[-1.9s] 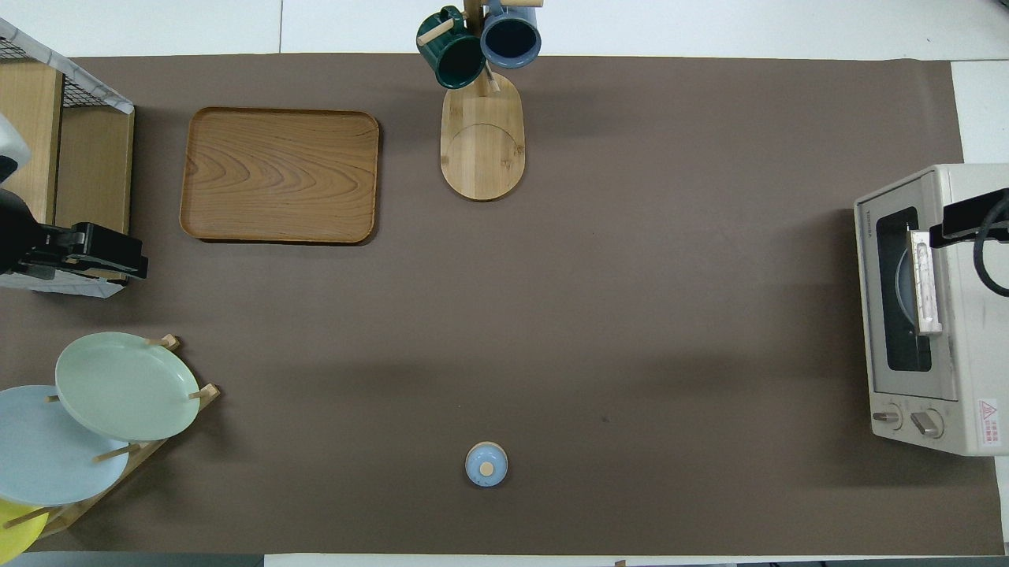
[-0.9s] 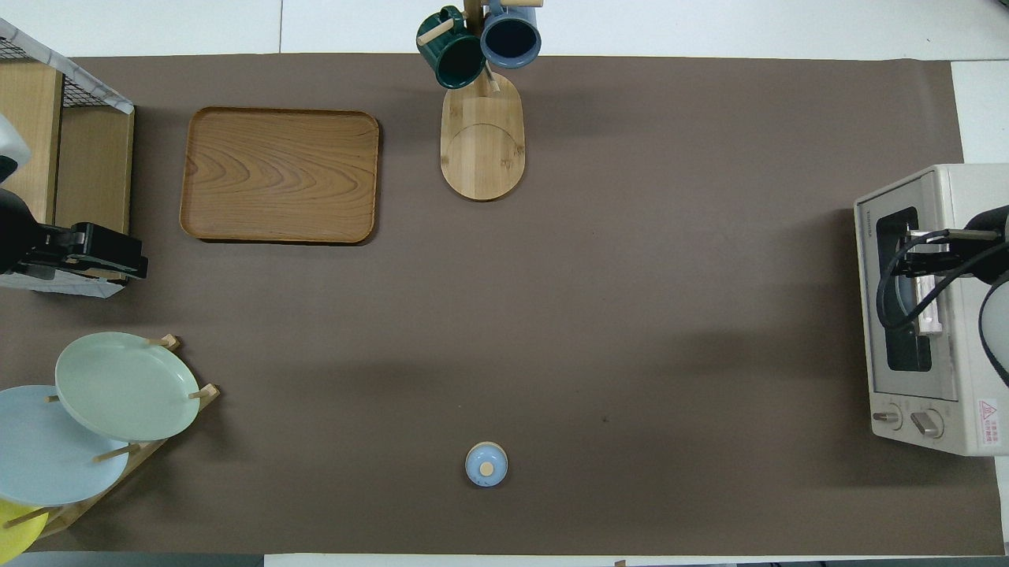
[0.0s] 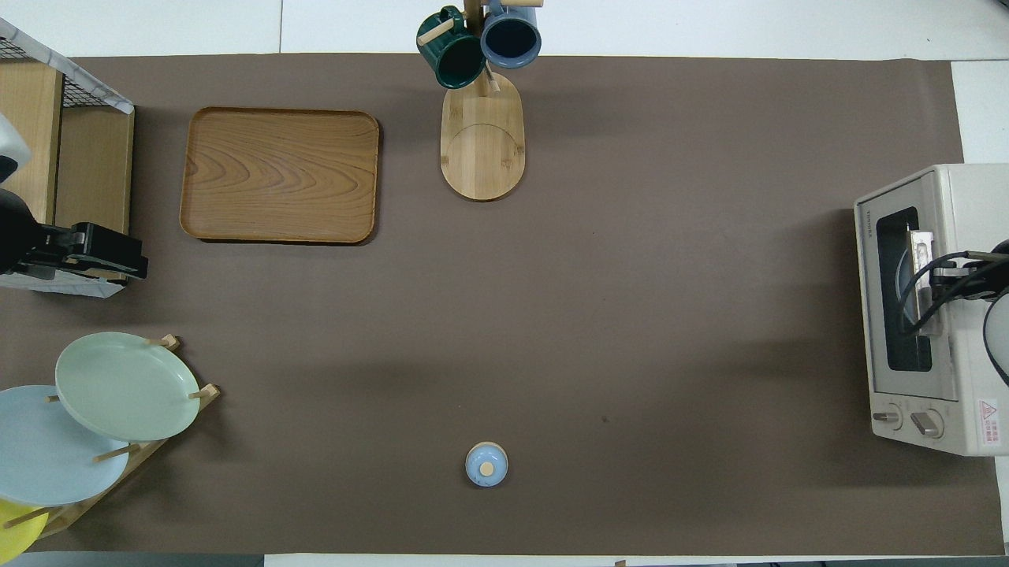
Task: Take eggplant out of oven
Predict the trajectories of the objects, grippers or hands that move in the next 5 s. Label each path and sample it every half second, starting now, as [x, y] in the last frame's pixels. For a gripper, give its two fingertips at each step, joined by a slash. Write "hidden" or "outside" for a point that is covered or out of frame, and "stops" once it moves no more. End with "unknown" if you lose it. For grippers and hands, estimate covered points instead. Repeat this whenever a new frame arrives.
toaster oven door: [908, 287] [892, 287] [867, 289] [836, 293] [820, 295] stops
light blue plate: [951, 283] [951, 283] hidden hidden hidden hidden hidden hidden [899, 280] hidden [697, 279]
purple eggplant: hidden hidden hidden hidden hidden hidden hidden hidden [884, 280] hidden [714, 283]
robot's right gripper: [938, 292]/[937, 291] [904, 286]/[903, 286] [826, 279]/[826, 279] [772, 277]/[771, 277] [752, 280]/[752, 280] [761, 264]/[761, 264] [831, 283]/[798, 275] [853, 300]/[818, 293] [843, 309]/[831, 307] [793, 280]/[791, 280] [663, 269]/[662, 269]

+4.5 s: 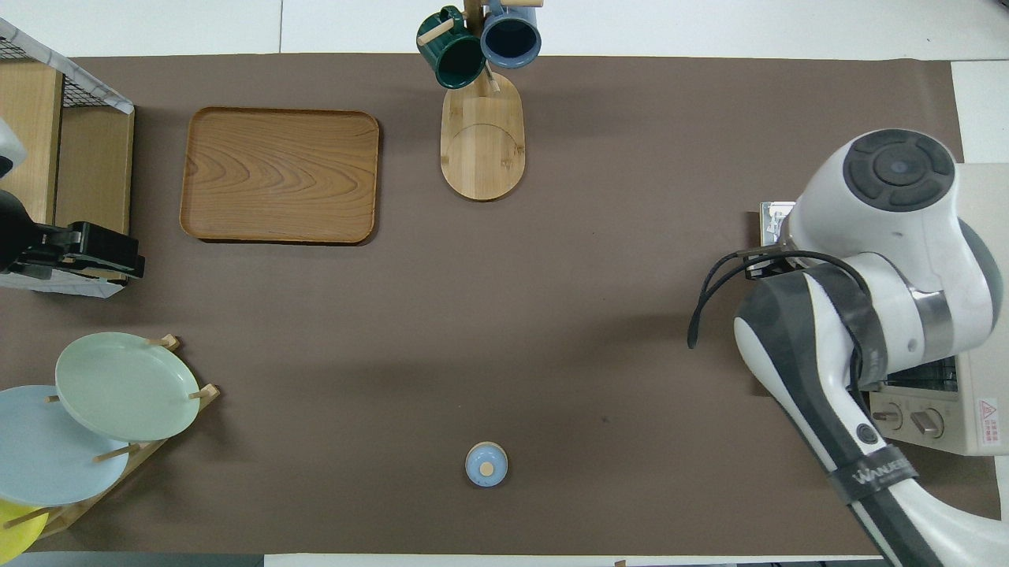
toaster oven door: [818, 296] [818, 296] [818, 296] [818, 296] [818, 296] [818, 296] [818, 296] [818, 296] [819, 296] [857, 291] [902, 287]
light blue plate: hidden [697, 279] [571, 285] [517, 288] [506, 289] stops
purple eggplant: hidden [714, 283] [588, 295] [530, 298] hidden [498, 290] [498, 290] hidden hidden hidden [503, 288]
robot's left gripper: [132, 264]/[45, 267] [121, 257]/[32, 261] [110, 250]/[22, 255] [109, 247]/[21, 252] [112, 241]/[24, 246] [192, 240]/[109, 237] [387, 240]/[317, 238] [500, 266]/[439, 260] [540, 296]/[486, 285] [534, 300]/[484, 290] [511, 291]/[497, 289]
robot's right gripper: [785, 276]/[784, 276] [646, 268]/[644, 268] [498, 276]/[497, 276] [461, 279]/[460, 279] [482, 253]/[449, 241] [578, 240]/[574, 238] [683, 268]/[682, 268] [738, 290]/[735, 290] [756, 290]/[750, 289] [800, 278]/[790, 277] [908, 275]/[888, 275]

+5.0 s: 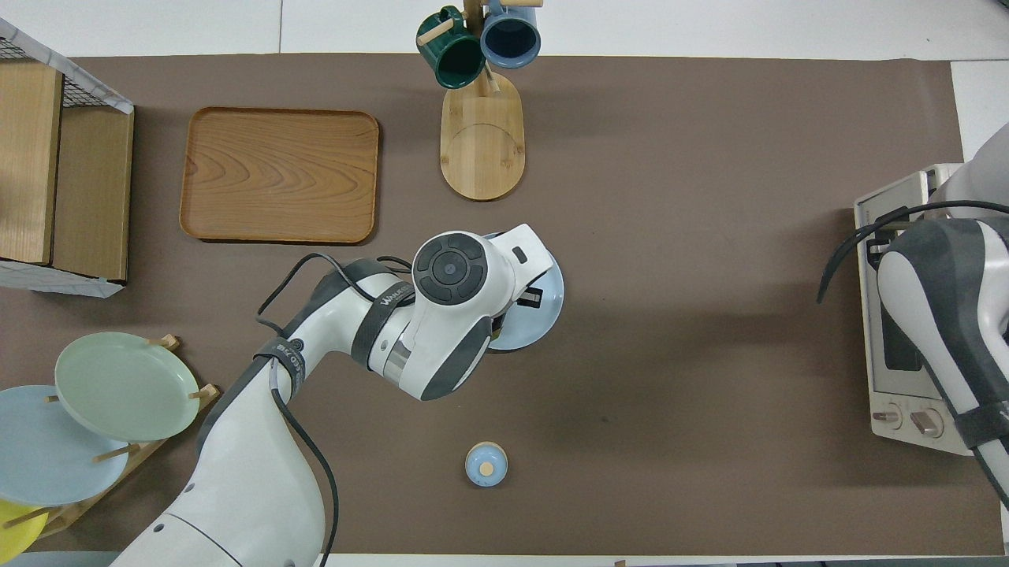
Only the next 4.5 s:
purple eggplant: [503, 288] [408, 231] [327, 190] [277, 181] [259, 171] [264, 176] stops
robot's left gripper: [511, 290]/[496, 288] [430, 230]/[415, 231] [327, 188]/[312, 190] [289, 181]/[275, 184] [269, 171]/[256, 173] [280, 172]/[247, 174] [247, 154]/[188, 158] [162, 209]/[84, 211] [135, 263]/[48, 269] [149, 256]/[63, 262]
robot's right gripper: [909, 275]/[889, 275] [949, 264]/[885, 256] [966, 256]/[884, 245] [964, 257]/[883, 245] [995, 267]/[908, 254] [982, 256]/[895, 245] outside/[927, 243] stops

